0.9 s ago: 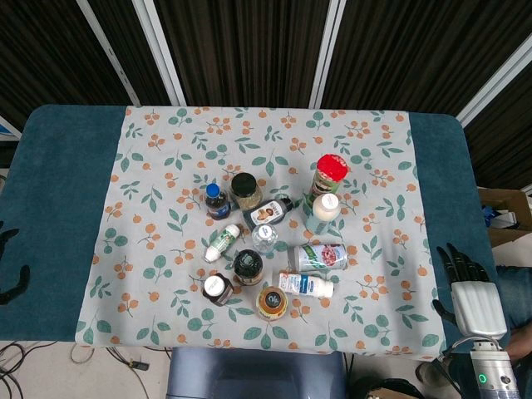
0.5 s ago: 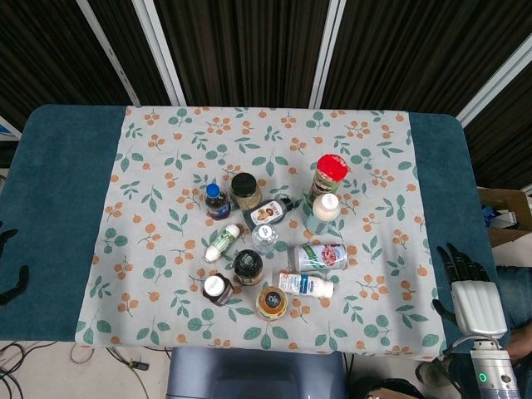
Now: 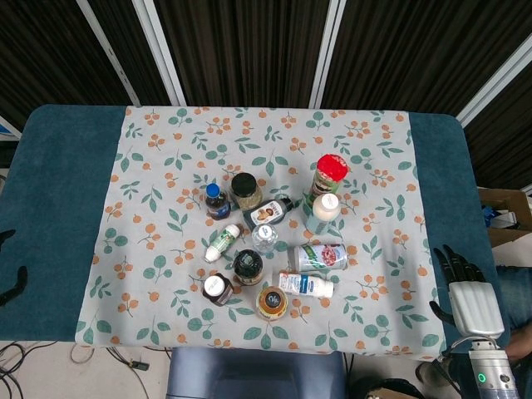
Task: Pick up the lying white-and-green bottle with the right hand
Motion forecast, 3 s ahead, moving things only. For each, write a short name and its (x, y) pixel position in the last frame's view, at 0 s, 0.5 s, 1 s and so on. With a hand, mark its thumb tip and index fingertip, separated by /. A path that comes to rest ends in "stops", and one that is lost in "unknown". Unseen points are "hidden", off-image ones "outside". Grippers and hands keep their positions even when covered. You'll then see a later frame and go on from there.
right robot hand: (431, 303)/(435, 249) (402, 290)/(396, 236) (359, 279)/(345, 228) (332, 279)/(317, 230) (327, 275)/(314, 234) (329, 275)/(319, 242) (333, 276)/(325, 244)

